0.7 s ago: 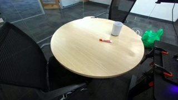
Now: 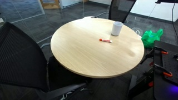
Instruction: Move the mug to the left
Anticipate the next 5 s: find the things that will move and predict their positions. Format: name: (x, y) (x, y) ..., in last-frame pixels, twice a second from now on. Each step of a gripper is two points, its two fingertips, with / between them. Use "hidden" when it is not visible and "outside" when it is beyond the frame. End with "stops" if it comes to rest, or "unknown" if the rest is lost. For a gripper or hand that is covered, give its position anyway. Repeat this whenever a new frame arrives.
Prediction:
gripper: outside outside outside outside outside (122, 7)/(112, 5) (122, 13)/(112, 12) (121, 18)/(111, 17) (121, 19)/(111, 18) (118, 22)/(110, 22) (117, 25)/(109, 24)

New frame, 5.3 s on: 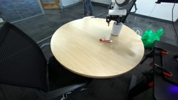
white mug: (117, 29) (116, 28) (115, 28) (110, 28) (106, 28) (104, 28) (102, 28) (101, 29) stops
gripper: (116, 26)/(109, 25) (113, 26)/(111, 26) (111, 26)/(110, 26) (107, 26)/(106, 26) (102, 26)/(101, 26) (98, 27)/(97, 27) (98, 27)/(96, 27) (100, 23)/(95, 24) (105, 19)/(96, 21) (113, 13)/(104, 16) (123, 9)/(115, 13)

